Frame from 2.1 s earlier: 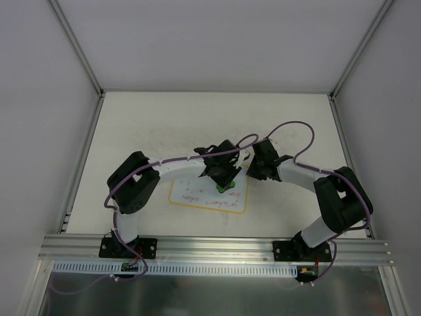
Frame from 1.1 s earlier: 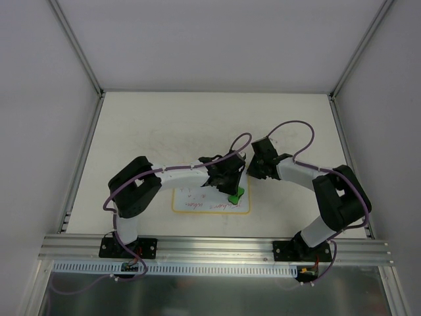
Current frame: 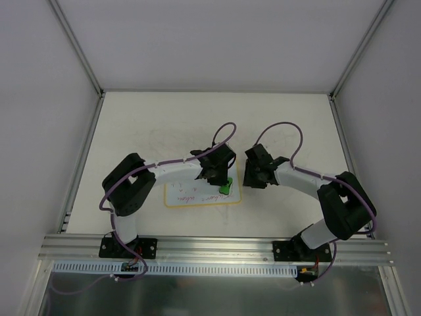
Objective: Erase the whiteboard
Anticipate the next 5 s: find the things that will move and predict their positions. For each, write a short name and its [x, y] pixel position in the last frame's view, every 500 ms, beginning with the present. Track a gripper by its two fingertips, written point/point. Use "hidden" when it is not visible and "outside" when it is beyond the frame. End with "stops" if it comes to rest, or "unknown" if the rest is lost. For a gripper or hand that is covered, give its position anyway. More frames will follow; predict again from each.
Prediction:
green bone-shaped eraser: [226, 186] [224, 184] [223, 184] [224, 187] [223, 192] [209, 188] [216, 184] [228, 180] [219, 182] [206, 183] [213, 188]
robot's left gripper: [222, 184]/[225, 184] [220, 183]/[223, 183] [219, 183]/[222, 183] [219, 185]/[222, 185] [225, 191]/[227, 192] [205, 185]/[206, 186] [214, 182]/[216, 182] [228, 179]/[229, 179] [216, 181]/[217, 181] [199, 182]/[200, 181] [215, 187]/[216, 187]
robot's right gripper: [244, 184]/[251, 186] [242, 183]/[248, 183] [235, 171]/[240, 171] [234, 168]/[234, 168] stops

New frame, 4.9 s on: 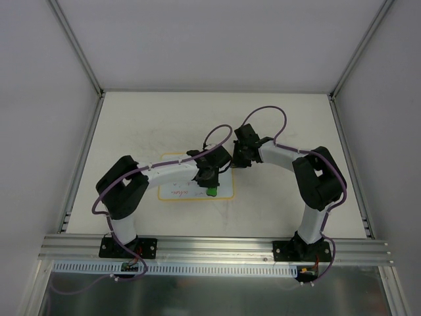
green bone-shaped eraser: [212, 188] [219, 188] [201, 190] [195, 188] [195, 188] [184, 184] [176, 182] [188, 178] [196, 175] [184, 171] [168, 173]
yellow-framed whiteboard: [196, 176] [199, 177] [197, 176] [195, 174] [195, 174] [200, 174] [203, 173] [206, 172] stops
robot's left gripper: [211, 186]/[212, 187] [217, 188]/[218, 188] [197, 189]/[198, 189] [191, 188]/[192, 188] [191, 187]/[192, 187] [182, 185]/[183, 184] [169, 181]/[170, 181] [185, 178]/[186, 178] [205, 176]/[206, 176] [179, 170]/[180, 170] [162, 174]/[163, 174]
robot's right gripper: [233, 166]/[233, 166] [234, 165]/[234, 165] [233, 165]/[233, 165] [230, 168]/[235, 169] [233, 176]/[234, 176] [240, 179]/[240, 179] [240, 179]/[240, 179] [243, 179]/[244, 179] stops

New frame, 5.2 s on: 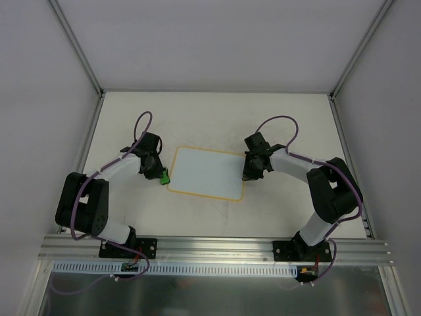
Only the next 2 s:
green bone-shaped eraser: [164, 176] [151, 185] stops
yellow-framed whiteboard: [207, 173] [210, 175] [218, 179] stops
robot's left gripper: [159, 177]/[160, 177] [144, 187]/[151, 184] [132, 169]/[154, 160] [100, 168]/[126, 163] [106, 182]/[131, 177]
robot's right gripper: [245, 179]/[245, 179] [247, 181]/[249, 182] [262, 173]/[281, 175] [302, 163]/[330, 167] [313, 173]/[341, 177]

